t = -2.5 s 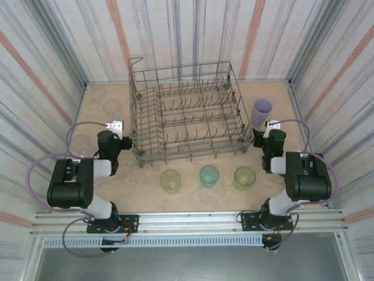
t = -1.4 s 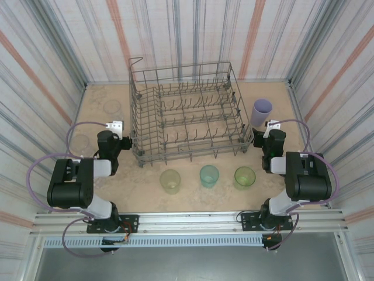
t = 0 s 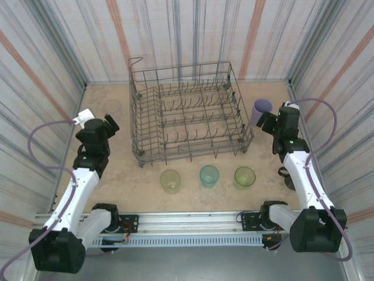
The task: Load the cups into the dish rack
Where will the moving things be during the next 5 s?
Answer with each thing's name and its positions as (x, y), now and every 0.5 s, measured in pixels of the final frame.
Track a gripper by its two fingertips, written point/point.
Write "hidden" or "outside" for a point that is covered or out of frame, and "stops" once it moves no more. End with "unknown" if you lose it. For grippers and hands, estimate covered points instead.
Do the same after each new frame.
purple cup: (261, 113) (261, 113) (261, 113) (261, 113) (260, 112) (262, 109) (271, 98) (259, 83) (235, 86) (218, 85) (206, 81)
robot's left gripper: (87, 128)/(107, 116) (89, 114)/(110, 103) (111, 115)/(132, 108) (116, 115)/(137, 109) (118, 116)/(139, 109) (118, 116)/(139, 110) (118, 110)/(139, 104) (119, 107)/(140, 101) (126, 104)/(146, 98) (138, 94)/(154, 86) (152, 88)/(163, 75)
robot's right gripper: (263, 115)/(283, 123) (265, 107)/(285, 116) (270, 107)/(284, 115) (270, 106)/(279, 111) (269, 108)/(272, 109) (271, 111)/(272, 111) (284, 103)/(285, 103) (272, 84)/(272, 85) (246, 87)/(246, 87) (230, 89)/(230, 90) (219, 86)/(219, 86)

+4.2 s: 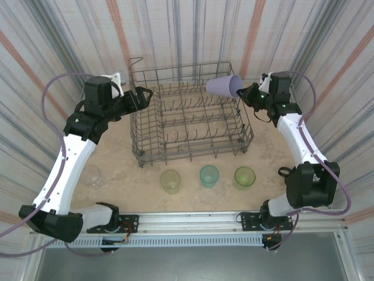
purple cup: (225, 87) (213, 83) (202, 81) (193, 84) (186, 85) (181, 85) (178, 85) (179, 86) (179, 86) (177, 82) (174, 79)
robot's left gripper: (133, 100)/(151, 93) (144, 91)/(158, 81) (157, 86)/(166, 71) (165, 86)/(169, 69) (168, 89)/(170, 70) (169, 91)/(171, 74) (170, 88)/(170, 75) (171, 89)/(172, 76) (170, 89)/(172, 77) (168, 88)/(171, 76) (159, 76)/(166, 66)
robot's right gripper: (238, 92)/(238, 92) (223, 85)/(223, 85) (214, 86)/(214, 86) (207, 89)/(207, 89) (197, 88)/(197, 88) (193, 89)/(193, 89) (191, 90)/(191, 90) (191, 91)/(192, 93) (192, 94)/(195, 100) (196, 100)/(203, 109) (208, 108)/(219, 116)

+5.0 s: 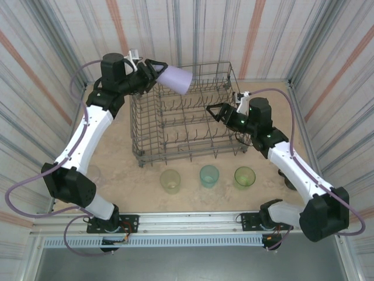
purple cup: (174, 79) (175, 82) (176, 85) (175, 87) (174, 89) (174, 94) (175, 97) (176, 100) stops
robot's left gripper: (160, 76)/(166, 66) (159, 75)/(169, 67) (162, 74)/(176, 70) (164, 75)/(178, 76) (164, 79)/(179, 81) (166, 81)/(180, 83) (166, 84)/(180, 86) (168, 89)/(181, 91) stops
robot's right gripper: (208, 108)/(219, 115) (218, 116)/(232, 123) (223, 115)/(236, 122) (225, 115)/(239, 122) stops

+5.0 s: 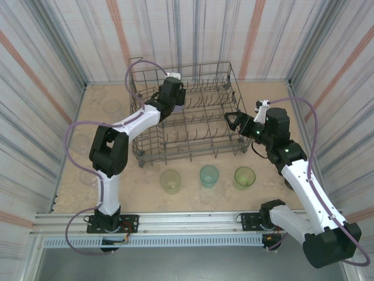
robot's left gripper: (167, 90)/(180, 92) (166, 91)/(180, 93) (166, 92)/(179, 93) (160, 98)/(179, 100) (150, 93)/(171, 93) (146, 94)/(168, 94) (143, 100)/(165, 101) (141, 109)/(163, 110) (137, 115)/(160, 116) (136, 118)/(158, 118) (136, 119)/(158, 119)
robot's right gripper: (226, 115)/(241, 121) (226, 115)/(241, 121) (226, 115)/(241, 121) (226, 114)/(241, 120) (226, 115)/(240, 121) (224, 118)/(239, 124) (216, 132)/(234, 137) (210, 146)/(230, 148) (203, 155)/(224, 155) (201, 165)/(218, 164) (200, 172)/(212, 171)

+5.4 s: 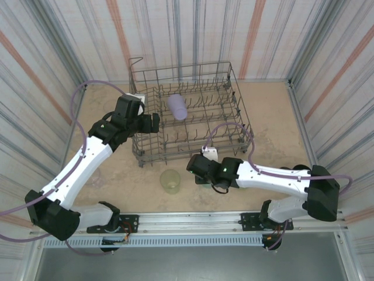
teal translucent cup: (209, 176) (209, 176) (213, 170) (217, 164) (221, 158) (224, 133) (219, 107) (211, 88) (202, 84) (194, 80) (188, 77)
robot's left gripper: (136, 119)/(158, 119) (137, 119)/(158, 120) (137, 119)/(159, 120) (137, 120)/(159, 120) (139, 115)/(161, 115) (142, 104)/(164, 104) (151, 92)/(173, 90) (166, 84)/(186, 80) (173, 83)/(189, 74) (173, 82)/(185, 68) (179, 80)/(186, 68)
robot's right gripper: (197, 173)/(209, 172) (197, 175)/(205, 174) (201, 173)/(202, 173) (206, 169)/(207, 169) (216, 155)/(217, 155) (219, 130)/(220, 130) (217, 103)/(218, 103) (213, 84)/(213, 84) (208, 72)/(208, 73) (198, 71)/(198, 72) (194, 74)/(194, 74)

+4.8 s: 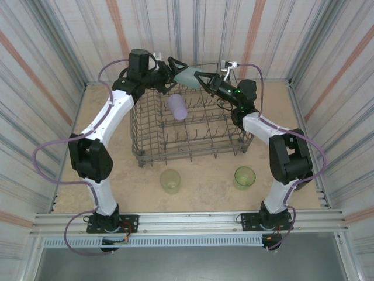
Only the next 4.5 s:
teal translucent cup: (189, 77) (188, 77) (191, 72) (193, 79) (195, 85) (189, 92) (194, 91) (197, 92) (198, 95) (197, 101)
robot's left gripper: (177, 82)/(186, 67) (180, 75)/(184, 65) (180, 69)/(185, 60) (182, 69)/(191, 64) (186, 76)/(198, 76) (185, 81)/(196, 83) (189, 81)/(200, 83) (192, 80)/(203, 81) (192, 85)/(204, 86) (192, 90)/(203, 92)
robot's right gripper: (195, 74)/(195, 74) (194, 73)/(194, 74) (201, 74)/(202, 80) (217, 88)/(224, 94) (228, 101)/(239, 105) (230, 108)/(245, 114) (230, 110)/(245, 116) stops

